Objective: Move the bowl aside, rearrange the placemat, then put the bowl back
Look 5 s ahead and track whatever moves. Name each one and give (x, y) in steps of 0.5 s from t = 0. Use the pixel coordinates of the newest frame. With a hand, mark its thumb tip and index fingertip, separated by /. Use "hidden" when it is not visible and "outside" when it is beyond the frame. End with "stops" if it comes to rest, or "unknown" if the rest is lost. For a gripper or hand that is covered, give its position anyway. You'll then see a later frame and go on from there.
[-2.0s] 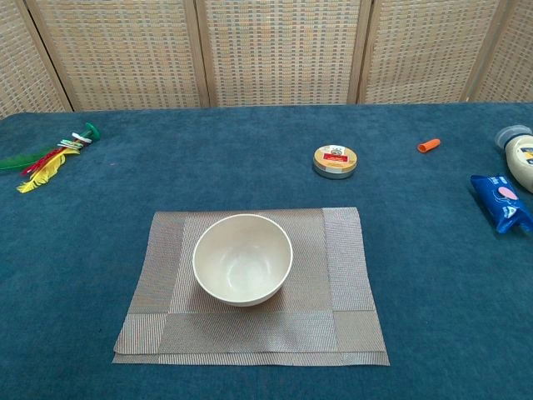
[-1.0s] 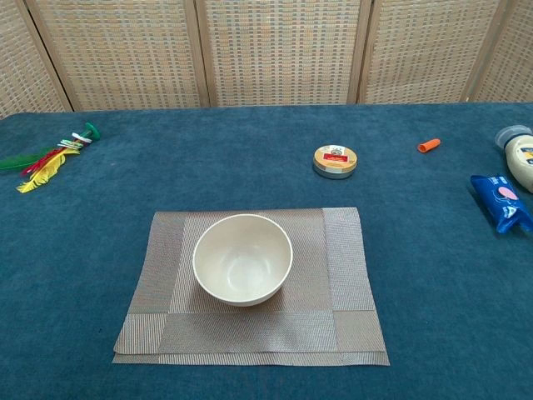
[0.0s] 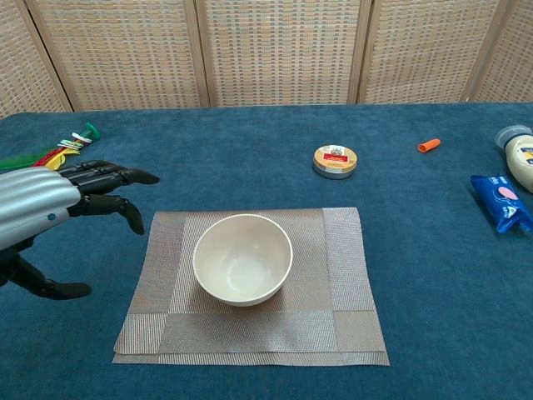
cream bowl: (242, 260) (242, 260) (242, 260) (230, 254) (210, 252) (133, 215) (30, 206) (3, 205) (3, 223) stops
left robot hand: (89, 290)/(141, 233) (150, 290)/(192, 252) (185, 294)/(212, 272) (187, 290)/(190, 275) (162, 265)/(160, 254) (87, 228)/(85, 217) (0, 214)/(0, 205) outside outside outside outside

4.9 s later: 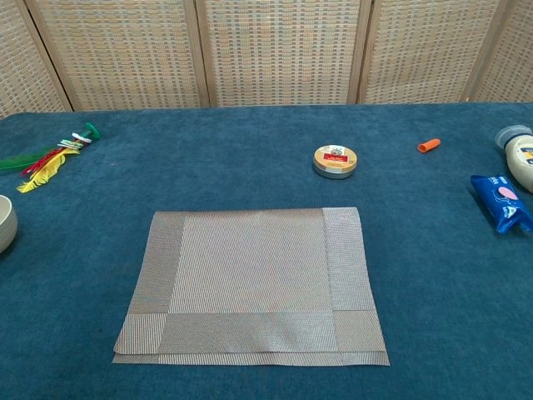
beige woven placemat: (254, 288) (254, 288) (254, 288) (254, 288) (254, 288) (254, 288) (255, 287) (254, 287) (253, 286) (250, 275) (248, 256)
left robot hand: outside (0, 262)/(0, 231) (64, 312)/(77, 288) (85, 344)/(104, 324) (99, 350)/(114, 331) (113, 354)/(125, 338) (121, 352)/(129, 341) (122, 338)/(128, 332) (128, 293)/(132, 290) (145, 199)/(148, 196) (174, 125)/(177, 123)

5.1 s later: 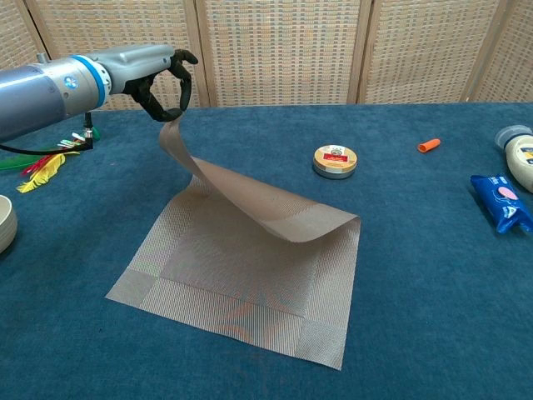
beige woven placemat: (247, 252) (254, 237) (257, 226) (262, 220) (263, 236) (262, 241) stops
left robot hand: (180, 112)/(183, 109) (201, 92)/(204, 89) (207, 85)/(210, 82) (211, 88)/(215, 82) (206, 98)/(218, 50) (181, 98)/(197, 36) (117, 115)/(135, 40) outside outside outside outside
right robot hand: outside outside outside outside outside outside outside outside (478, 238)/(436, 144) (418, 270)/(372, 155) (372, 314)/(324, 182)

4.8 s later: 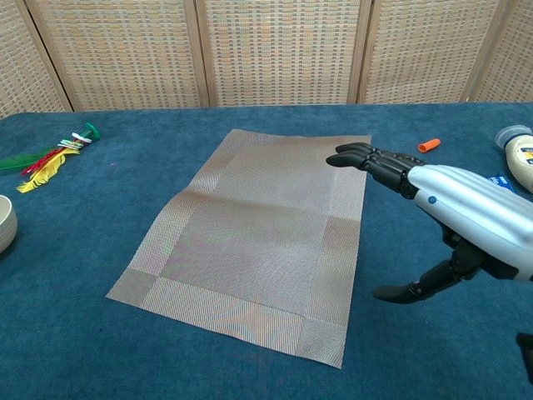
beige woven placemat: (262, 241) (262, 241) (262, 241) (262, 241) (262, 241) (260, 234) (259, 231) (258, 230) (258, 228) (263, 227) (282, 238)
right robot hand: (375, 293)/(328, 161) (368, 345)/(317, 214) (351, 378)/(302, 251) (345, 377)/(298, 253) (335, 377)/(293, 255) (326, 346)/(290, 246) (322, 326)/(289, 252) (315, 315)/(310, 288) (313, 309)/(317, 298) (331, 303)/(337, 294) (375, 310)/(382, 300)

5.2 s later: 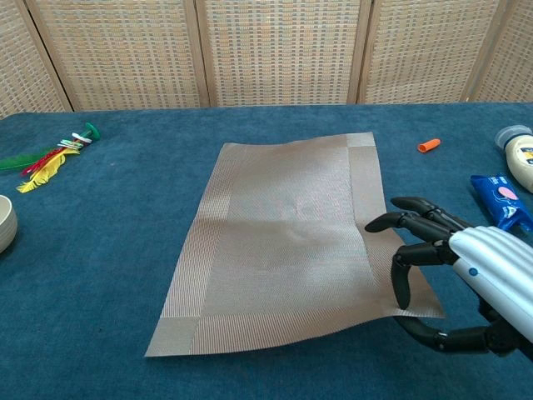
beige woven placemat: (293, 245) (319, 261) (343, 269) (361, 247) (371, 222) (375, 201) (374, 195) (369, 206) stops
right robot hand: (396, 317)/(404, 307) (444, 324)/(452, 314) (481, 305)/(488, 295) (511, 219)/(516, 210) (503, 174)/(504, 166) (496, 132)/(494, 124) (492, 118)/(484, 95) (524, 132)/(490, 47) outside outside outside

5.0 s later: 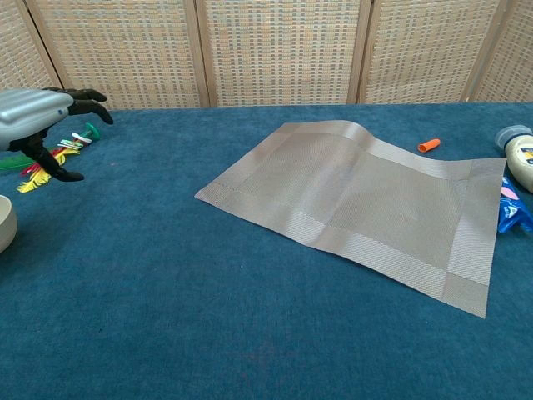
beige woven placemat: (369, 206) (369, 206) (369, 206) (369, 206) (370, 206) (372, 206) (375, 207) (370, 211) (354, 222) (323, 245) (304, 260)
left robot hand: (82, 177)/(112, 123) (155, 191)/(191, 128) (189, 201)/(229, 137) (195, 202)/(234, 145) (203, 198)/(238, 152) (217, 193)/(248, 156) (226, 182)/(236, 178) (224, 174)/(230, 172) (202, 184)/(210, 182) (169, 224)/(183, 221) (142, 257)/(156, 257)

